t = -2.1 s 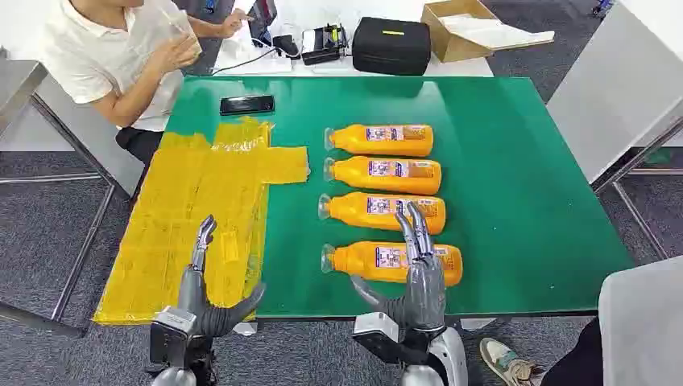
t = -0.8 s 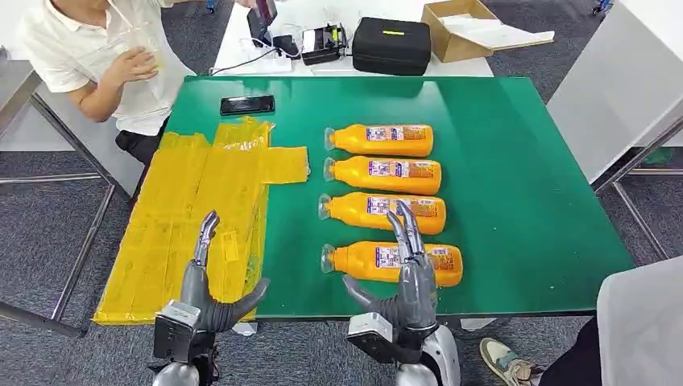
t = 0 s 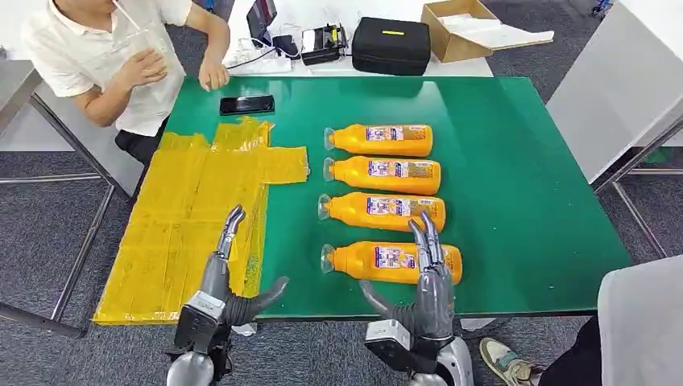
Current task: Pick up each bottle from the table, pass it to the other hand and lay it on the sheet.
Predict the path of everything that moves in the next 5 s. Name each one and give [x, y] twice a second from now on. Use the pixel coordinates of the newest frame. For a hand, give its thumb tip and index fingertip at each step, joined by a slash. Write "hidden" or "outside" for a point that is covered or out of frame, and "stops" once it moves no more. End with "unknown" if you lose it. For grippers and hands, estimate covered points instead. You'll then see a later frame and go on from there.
orange detergent bottle: [392, 262] [392, 262] [392, 262] [391, 262] [390, 259] [389, 256] [382, 252] [366, 247] [347, 226] [325, 223] [289, 248]
clear plastic cup with straw: [148, 54] [190, 40] [213, 39] [216, 47] stops
left robot hand: [286, 278]/[242, 211] [295, 275]/[253, 205] [304, 278]/[264, 206] [309, 279]/[271, 209] [309, 275]/[270, 212] [308, 272]/[269, 215] [305, 272]/[272, 225] [300, 276]/[283, 244] [301, 281]/[286, 258] [302, 283]/[292, 257] [293, 274]/[284, 229]
right robot hand: [361, 282]/[411, 221] [388, 283]/[407, 221] [404, 290]/[418, 233] [408, 290]/[421, 235] [411, 288]/[422, 237] [414, 287]/[423, 240] [410, 285]/[418, 239] [396, 282]/[404, 234] [372, 264]/[388, 216] [351, 263]/[367, 214] [323, 288]/[329, 235]
human hand on the left: [139, 54]/[155, 50] [179, 39]/[194, 32] [207, 48]/[220, 40] [210, 55]/[225, 48] stops
human hand on the right: [203, 81]/[209, 90] [186, 82]/[184, 93] [185, 85]/[191, 96] [182, 85]/[188, 97] stops

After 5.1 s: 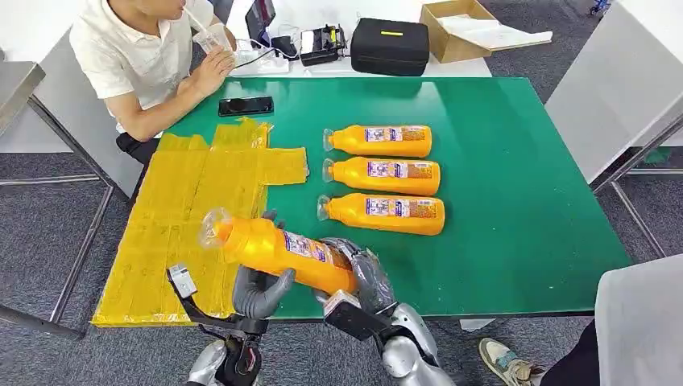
orange detergent bottle: [282, 254] [277, 248] [287, 249] [296, 251] [280, 240] [248, 227] [227, 236] [219, 239] stops
orange detergent bottle: [383, 212] [383, 212] [383, 212] [383, 212] [383, 212] [383, 212] [383, 212] [383, 212] [384, 213] [386, 217] [389, 232]
clear plastic cup with straw: [216, 47] [216, 47] [216, 47] [216, 47] [217, 46] [237, 52] [281, 68] [299, 75] stops
white handheld controller: hidden hidden hidden hidden hidden [626, 145] [591, 159] [608, 154] hidden hidden hidden
left robot hand: [291, 272]/[282, 222] [284, 261]/[277, 211] [300, 266]/[288, 216] [315, 272]/[297, 216] [299, 261]/[286, 207] [271, 247]/[266, 198] [260, 252]/[253, 210] [259, 245]/[250, 206] [264, 237]/[257, 200] [267, 237]/[263, 192] [279, 254]/[264, 191]
right robot hand: [317, 294]/[320, 240] [309, 289]/[317, 237] [306, 295]/[318, 233] [300, 301]/[318, 227] [338, 280]/[359, 213] [396, 246]/[422, 189] [393, 239]/[427, 180] [387, 237]/[421, 177] [383, 240]/[415, 180] [387, 248]/[419, 189] [407, 260]/[432, 201]
human hand on the left: [210, 53]/[225, 47] [210, 53]/[225, 47] [210, 53]/[225, 47] [210, 53]/[225, 47] [211, 54]/[226, 47] [236, 73]/[250, 70] [296, 118]/[306, 125] [325, 171]/[332, 183] [330, 195]/[335, 208] [337, 200]/[335, 216] [348, 217]/[337, 235]
human hand with red bead bracelet: outside outside outside outside outside [613, 94]/[584, 114] [570, 114]/[544, 133] [586, 107]/[560, 125] outside outside outside

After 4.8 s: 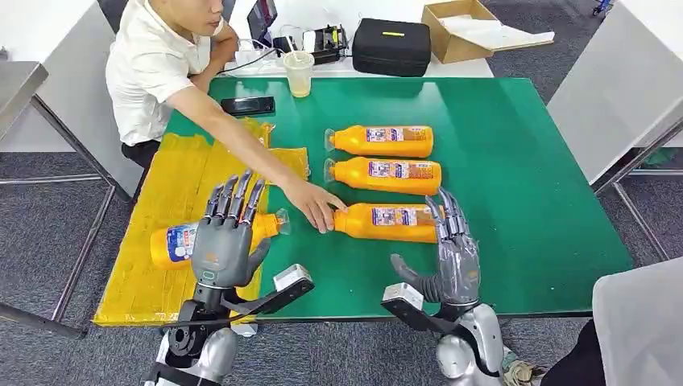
orange detergent bottle: [219, 239] [219, 239] [219, 239] [221, 201] [224, 154] [225, 135] stops
orange detergent bottle: [387, 222] [391, 248] [391, 248] [389, 247] [387, 245] [390, 238] [395, 228] [395, 227] [338, 231] [309, 240] [299, 253]
left robot hand: [268, 240]/[263, 180] [296, 275]/[266, 207] [296, 281]/[263, 211] [296, 283]/[263, 212] [297, 283]/[264, 212] [299, 283]/[266, 213] [301, 284]/[267, 213] [308, 286]/[276, 217] [322, 293]/[298, 239] [324, 286]/[304, 235] [318, 271]/[299, 213]
right robot hand: [394, 256]/[427, 197] [426, 265]/[440, 207] [420, 281]/[436, 232] [414, 277]/[429, 229] [408, 270]/[421, 218] [409, 263]/[421, 215] [416, 256]/[425, 217] [418, 266]/[426, 225] [357, 272]/[366, 225] [325, 283]/[335, 233] [312, 297]/[323, 247]
human hand on the left: [346, 208]/[334, 226] [352, 230]/[343, 247] [338, 229]/[327, 242] [304, 193]/[291, 205] [264, 148]/[251, 160] [248, 122]/[240, 133] [248, 109]/[249, 119] [250, 108]/[254, 113] [251, 105]/[256, 109] stops
human hand on the right: [188, 82]/[192, 94] [190, 82]/[193, 94] [189, 84]/[193, 96] [187, 85]/[190, 97] [184, 87]/[186, 99] [182, 90]/[185, 101] [182, 94]/[185, 105] [181, 97]/[183, 108] [180, 94]/[182, 105] stops

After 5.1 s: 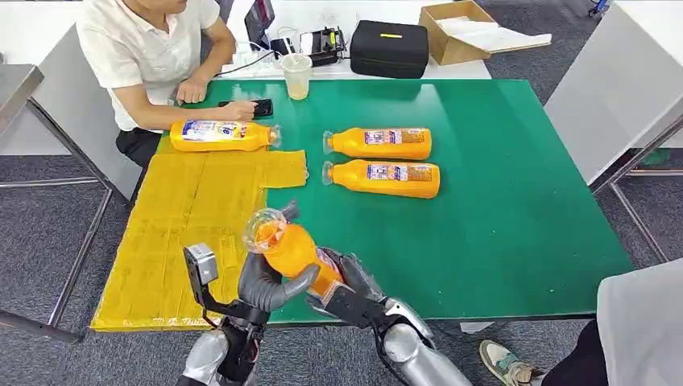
orange detergent bottle: [297, 256] [263, 244] [229, 232] [217, 230] [232, 240] [238, 241] [239, 236] [239, 238] [239, 238] [239, 238] [227, 200]
orange detergent bottle: [383, 175] [383, 175] [383, 175] [383, 175] [383, 175] [383, 175] [383, 175] [383, 175] [395, 198] [407, 220] [410, 224]
left robot hand: [317, 268]/[298, 209] [292, 259]/[279, 204] [267, 250]/[261, 200] [258, 249]/[257, 205] [270, 256]/[272, 216] [280, 256]/[281, 215] [292, 255]/[297, 210] [307, 265]/[320, 206] [322, 280]/[333, 215] [337, 295]/[345, 225] [345, 300]/[351, 228]
right robot hand: [309, 300]/[320, 250] [348, 273]/[366, 221] [387, 247]/[412, 192] [404, 231]/[434, 173] [391, 231]/[420, 172] [383, 233]/[410, 174] [387, 237]/[410, 178] [401, 245]/[417, 190] [409, 250]/[425, 195] [417, 255]/[432, 199] [410, 247]/[422, 196]
human hand on the left: [251, 102]/[256, 107] [251, 102]/[257, 107] [252, 102]/[257, 107] [243, 88]/[250, 93] [234, 73]/[241, 78] [241, 83]/[248, 87] [250, 77]/[257, 83] [268, 54]/[272, 64] [302, 123]/[305, 133] [337, 192]/[338, 202] [279, 179]/[272, 203]
human hand with red bead bracelet: outside outside outside [655, 100]/[626, 121] [630, 116]/[602, 136] [646, 118]/[619, 137] [674, 107]/[647, 126] outside outside outside outside

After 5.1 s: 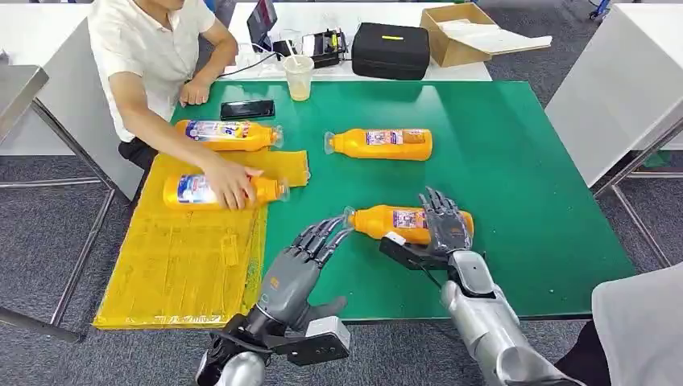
orange detergent bottle: [224, 191] [217, 162] stops
orange detergent bottle: [410, 224] [409, 219] [402, 213] [380, 217] [333, 225] [297, 230] [282, 239] [278, 240] [277, 239] [258, 235] [245, 236]
left robot hand: [346, 301]/[352, 228] [347, 300]/[353, 228] [350, 300]/[348, 225] [328, 281]/[304, 226] [314, 269]/[283, 229] [314, 265]/[281, 217] [309, 255]/[276, 203] [307, 252]/[285, 206] [305, 249]/[289, 210] [289, 242]/[256, 208] [276, 243]/[244, 210]
right robot hand: [408, 245]/[419, 195] [409, 239]/[415, 196] [408, 235]/[410, 198] [387, 245]/[394, 205] [343, 258]/[350, 210] [314, 263]/[313, 212] [301, 274]/[301, 223] [298, 278]/[297, 225] [300, 279]/[307, 216] [314, 284]/[333, 214] [322, 283]/[343, 215]
human hand on the left: [263, 173]/[254, 199] [240, 92]/[241, 107] [235, 75]/[242, 81] [248, 95]/[255, 100] [255, 100]/[262, 105] stops
human hand with red bead bracelet: outside outside outside outside outside outside outside outside outside [660, 124]/[634, 147] [642, 127]/[617, 150]

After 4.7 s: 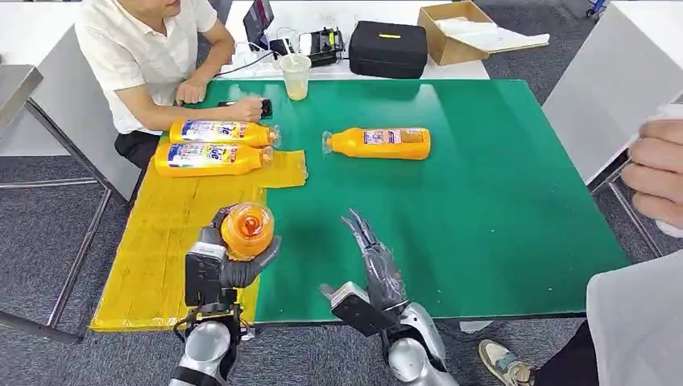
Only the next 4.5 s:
orange detergent bottle: [245, 234] [245, 237] [244, 240] [245, 242] [251, 235] [263, 240] stops
orange detergent bottle: [379, 141] [379, 141] [379, 141] [379, 141] [379, 141] [379, 141] [379, 141] [383, 144] [395, 204] [405, 226]
white handheld controller: [670, 171] [652, 175] [634, 180] [625, 181] [657, 171] hidden hidden hidden hidden hidden
left robot hand: [279, 239]/[237, 207] [275, 245]/[249, 213] [272, 251]/[261, 218] [271, 254]/[272, 221] [284, 247]/[279, 209] [299, 247]/[301, 213] [313, 254]/[315, 208] [316, 269]/[315, 203] [322, 273]/[312, 203] [326, 280]/[305, 205]
right robot hand: [321, 287]/[343, 218] [322, 281]/[343, 213] [323, 275]/[343, 208] [324, 270]/[344, 204] [325, 267]/[345, 203] [326, 267]/[347, 202] [335, 275]/[351, 206] [403, 255]/[419, 196] [426, 257]/[440, 201] [443, 262]/[457, 207]
human hand on the left: [256, 99]/[263, 103] [256, 100]/[263, 104] [256, 100]/[263, 104] [257, 100]/[264, 105] [259, 101]/[266, 105] [260, 101]/[268, 106] [254, 82]/[261, 87] [351, 126]/[353, 140] [362, 181]/[356, 200] [368, 202]/[362, 217]
human hand on the right: [177, 93]/[179, 103] [177, 93]/[179, 103] [177, 93]/[179, 103] [178, 93]/[180, 104] [182, 94]/[184, 104] [182, 94]/[185, 104] [182, 92]/[185, 102] [187, 86]/[190, 98] stops
human hand with red bead bracelet: [660, 124]/[634, 147] [631, 129]/[606, 152] [602, 135]/[577, 156] [586, 137]/[562, 157] [626, 121]/[599, 142] outside outside outside outside outside

